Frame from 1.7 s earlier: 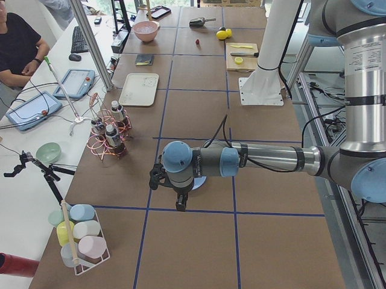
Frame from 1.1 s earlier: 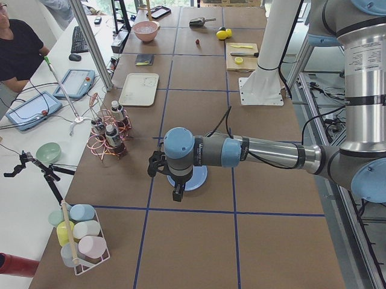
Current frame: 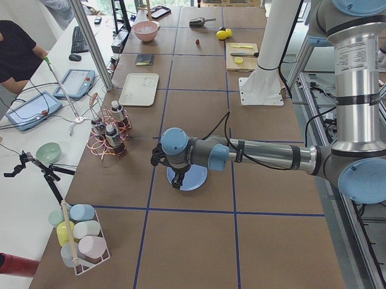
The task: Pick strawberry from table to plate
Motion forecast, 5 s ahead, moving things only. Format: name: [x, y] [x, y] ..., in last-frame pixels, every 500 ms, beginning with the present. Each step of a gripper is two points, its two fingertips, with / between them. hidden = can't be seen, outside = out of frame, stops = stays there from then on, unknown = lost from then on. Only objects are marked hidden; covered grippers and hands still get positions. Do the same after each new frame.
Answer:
blue plate: [187, 176] [187, 176] [187, 176] [187, 175] [187, 172] [187, 157] [187, 137] [190, 114] [200, 88] [203, 83] [203, 85]
robot's left gripper: [182, 187]/[189, 170] [178, 194]/[184, 179] [178, 195]/[184, 181] [180, 195]/[186, 181] [182, 195]/[187, 185] [183, 188]/[184, 186] [180, 162]/[180, 161] [187, 127]/[187, 126] [201, 97]/[201, 96] [204, 98]/[204, 97] [204, 98]/[204, 98]

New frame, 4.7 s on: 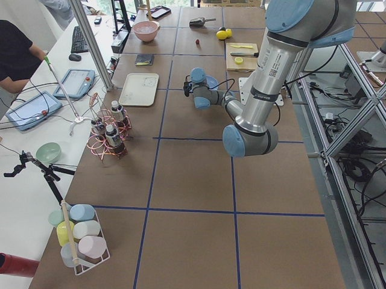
robot's left gripper: [205, 98]/[205, 98] [204, 99]/[204, 98] [203, 99]/[203, 95] [204, 98]/[204, 89] [205, 100]/[205, 90] [205, 100]/[205, 91] [205, 102]/[205, 92] [205, 102]/[205, 92] [205, 102]/[205, 92] [205, 101]/[205, 92] [199, 105]/[199, 95]
robot's right gripper: [200, 10]/[199, 6] [200, 10]/[199, 7] [200, 12]/[199, 8] [200, 22]/[200, 18] [201, 36]/[200, 31] [199, 42]/[198, 37] [198, 45]/[197, 40] [198, 46]/[197, 42] [198, 46]/[197, 43] [197, 44]/[197, 42] [203, 55]/[203, 53]

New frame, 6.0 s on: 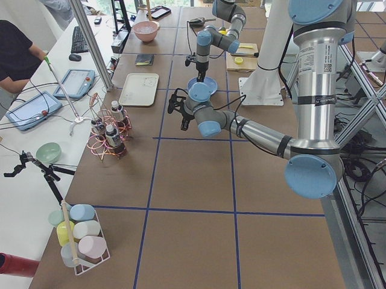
robot's left gripper: [183, 128]/[186, 117] [182, 128]/[185, 117] [182, 128]/[185, 117] [182, 129]/[185, 117] [182, 129]/[185, 118] [182, 129]/[185, 118] [183, 135]/[188, 124] [177, 163]/[184, 152] [157, 187]/[166, 174] [168, 199]/[177, 179] [172, 202]/[179, 180]
robot's right gripper: [200, 88]/[202, 86] [201, 91]/[203, 88] [201, 91]/[203, 88] [201, 91]/[203, 88] [201, 91]/[203, 87] [199, 91]/[203, 83] [199, 73]/[202, 67] [198, 45]/[199, 39] [195, 17]/[194, 12] [200, 8]/[198, 4] [201, 8]/[199, 5]

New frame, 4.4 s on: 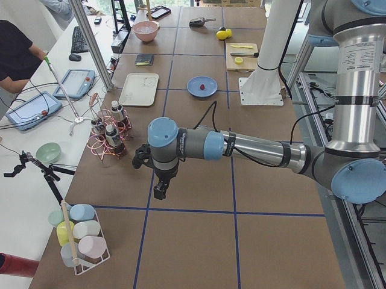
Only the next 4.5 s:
robot's left gripper: [166, 198]/[175, 178] [172, 202]/[179, 181] [173, 202]/[178, 181] [166, 203]/[173, 182] [169, 213]/[175, 192] [176, 212]/[181, 190] [183, 213]/[187, 191] [185, 213]/[189, 191] stops

